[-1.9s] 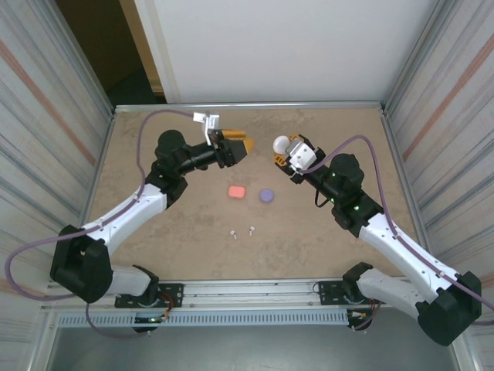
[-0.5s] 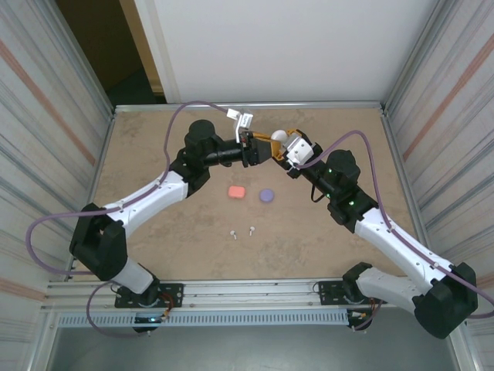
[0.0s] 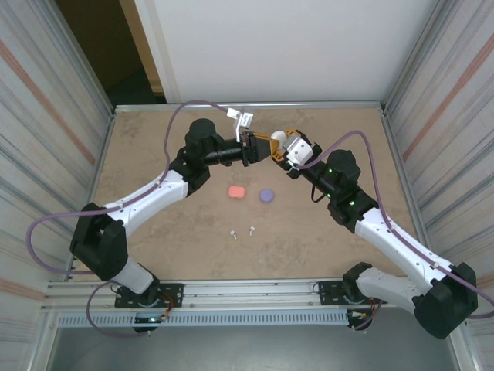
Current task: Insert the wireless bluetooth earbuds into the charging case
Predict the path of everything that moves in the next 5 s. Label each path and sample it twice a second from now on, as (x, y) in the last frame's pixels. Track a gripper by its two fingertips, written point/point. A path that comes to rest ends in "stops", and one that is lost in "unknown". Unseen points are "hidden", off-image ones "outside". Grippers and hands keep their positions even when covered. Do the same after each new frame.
white round charging case: (279, 140) (276, 140) (269, 142) (252, 147) (245, 149) (245, 149) (245, 150) (245, 150) (244, 149) stops
robot's left gripper: (276, 143)/(278, 145) (277, 143)/(278, 145) (268, 145)/(270, 147) (249, 149)/(251, 153) (242, 151)/(244, 156) (242, 151)/(244, 156) (243, 153)/(244, 158) (242, 152)/(244, 157) (241, 151)/(243, 155) (243, 153)/(244, 157) (239, 152)/(241, 156)
robot's right gripper: (274, 146)/(285, 134) (273, 148)/(286, 133) (274, 158)/(298, 131) (273, 164)/(295, 136) (260, 160)/(273, 135) (250, 156)/(260, 131) (249, 152)/(260, 128) (248, 149)/(260, 126) (249, 145)/(260, 122) (249, 138)/(262, 117) (258, 138)/(274, 116)

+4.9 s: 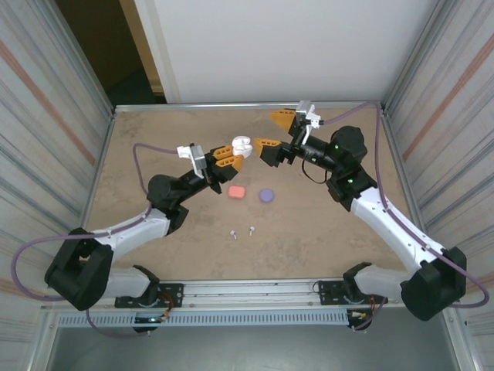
white round charging case: (242, 148) (236, 147) (230, 148) (226, 149) (223, 150) stops
robot's left gripper: (240, 152)/(242, 157) (234, 152)/(237, 156) (229, 154)/(231, 158) (223, 155)/(226, 160) (222, 157)/(225, 161) (218, 159)/(221, 163) stops
robot's right gripper: (256, 138)/(271, 116) (266, 140)/(285, 124) (271, 145)/(290, 137) (264, 175)/(280, 171) (243, 201)/(256, 198) (231, 218)/(240, 215) (228, 228)/(236, 226) (229, 233)/(237, 230) stops

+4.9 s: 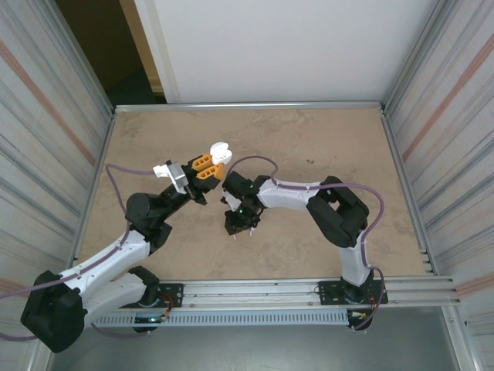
white round charging case: (221, 153) (223, 153) (226, 153) (232, 151) (237, 152) (239, 152) stops
white earbud: (233, 234) (246, 212) (259, 190) (265, 169) (257, 155) (245, 150) (239, 151) stops
robot's left gripper: (219, 160)/(222, 164) (219, 160)/(222, 164) (225, 159)/(227, 163) (230, 156)/(233, 161) (236, 158)/(238, 162) (237, 158)/(239, 163) (237, 158)/(239, 163) (237, 158)/(239, 163) (237, 158)/(239, 163) (237, 158)/(239, 162) (239, 154)/(241, 159)
robot's right gripper: (231, 232)/(234, 231) (239, 215)/(242, 214) (260, 184)/(262, 183) (267, 164)/(269, 162) (260, 147)/(262, 145) (245, 146)/(246, 143) (239, 145)/(241, 143) (239, 144)/(241, 142) (239, 145)/(241, 143) (239, 148)/(240, 146) (237, 141)/(239, 138)

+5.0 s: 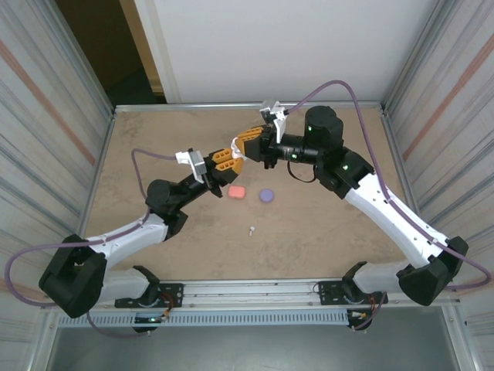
white earbud: (239, 148) (238, 148) (237, 147) (237, 147) (237, 147) (238, 148) (239, 152) (241, 157) (237, 156) (232, 157) (231, 158)
robot's right gripper: (237, 141)/(239, 138) (236, 137)/(238, 135) (236, 137)/(238, 134) (235, 138)/(237, 136) (235, 140)/(238, 136) (241, 139)/(248, 132) (252, 143)/(265, 130) (247, 151)/(263, 137) (250, 151)/(267, 138) (255, 164)/(272, 156) (259, 189)/(274, 187)

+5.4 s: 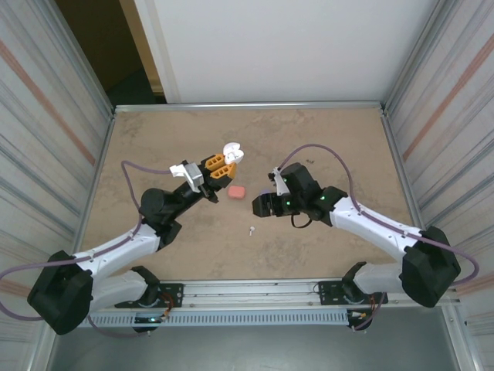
white earbud: (252, 230) (252, 230) (252, 230) (252, 230) (252, 230) (252, 230) (252, 230) (251, 230) (255, 208) (269, 175) (259, 156)
robot's right gripper: (254, 207)/(268, 205) (251, 217)/(264, 216) (250, 225)/(262, 223) (246, 227)/(257, 226) (245, 228)/(255, 226) (245, 228)/(253, 227) (247, 228)/(252, 227) (246, 225)/(251, 225) (253, 198)/(257, 198) (268, 169)/(272, 168) (262, 143)/(265, 142)

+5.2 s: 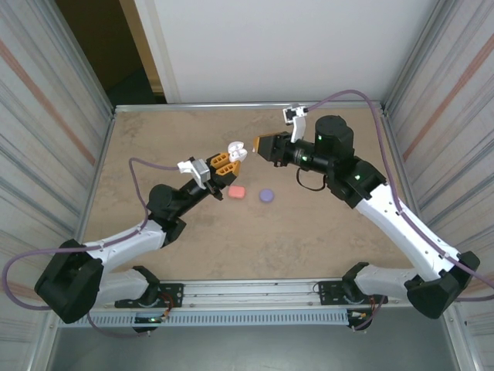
white earbud: (255, 148) (244, 148) (242, 151) stops
robot's right gripper: (255, 140)/(258, 139) (243, 139)/(247, 138) (241, 141)/(245, 139) (241, 141)/(245, 139) (241, 143)/(245, 141) (240, 144)/(244, 143) (239, 144)/(248, 141) (252, 134)/(263, 129) (244, 139)/(254, 134) (240, 145)/(249, 140) (242, 145)/(251, 141)

